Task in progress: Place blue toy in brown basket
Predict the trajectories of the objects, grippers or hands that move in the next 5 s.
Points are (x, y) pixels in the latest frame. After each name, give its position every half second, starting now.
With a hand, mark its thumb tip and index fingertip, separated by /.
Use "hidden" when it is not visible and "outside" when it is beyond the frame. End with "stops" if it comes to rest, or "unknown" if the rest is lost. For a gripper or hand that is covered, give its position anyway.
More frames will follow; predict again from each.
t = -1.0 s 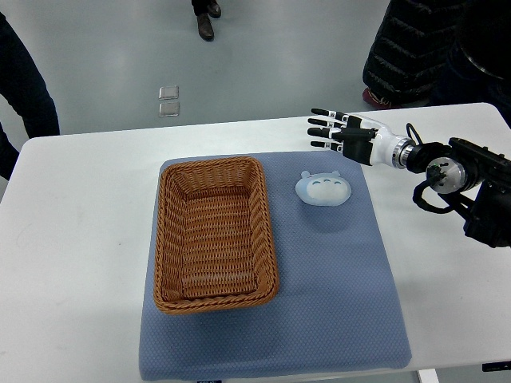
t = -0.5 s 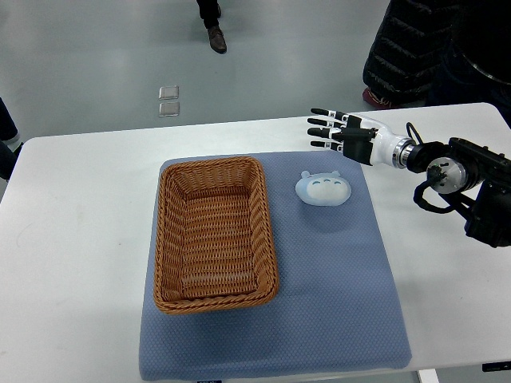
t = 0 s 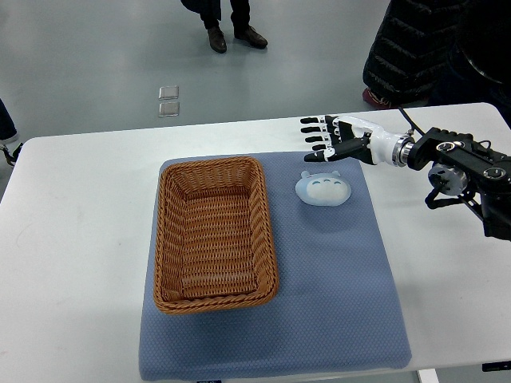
light blue plush toy: (323, 189) (323, 189) (323, 189) (323, 189) (327, 188) (309, 159) (235, 172) (204, 198) (206, 214) (208, 219) (207, 227)
black and white robot hand: (305, 159)/(301, 120) (314, 187)/(293, 146) (321, 205)/(289, 164) (324, 207)/(293, 170) (323, 199)/(307, 176) (305, 165)/(295, 140) (235, 181)/(217, 154) (203, 207)/(181, 182) (206, 227)/(182, 203) (213, 221)/(179, 196) (214, 187)/(181, 146)

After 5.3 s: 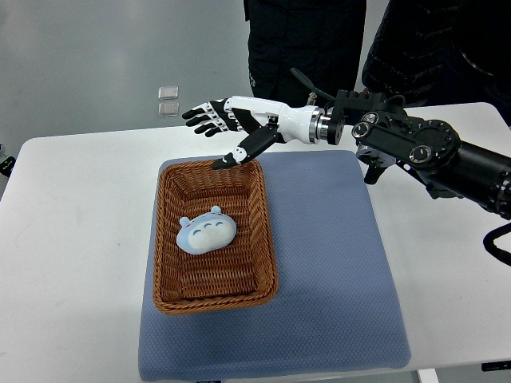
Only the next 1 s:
black and white robot hand: (214, 166)/(183, 117) (268, 142)/(257, 105) (300, 127)/(302, 98)

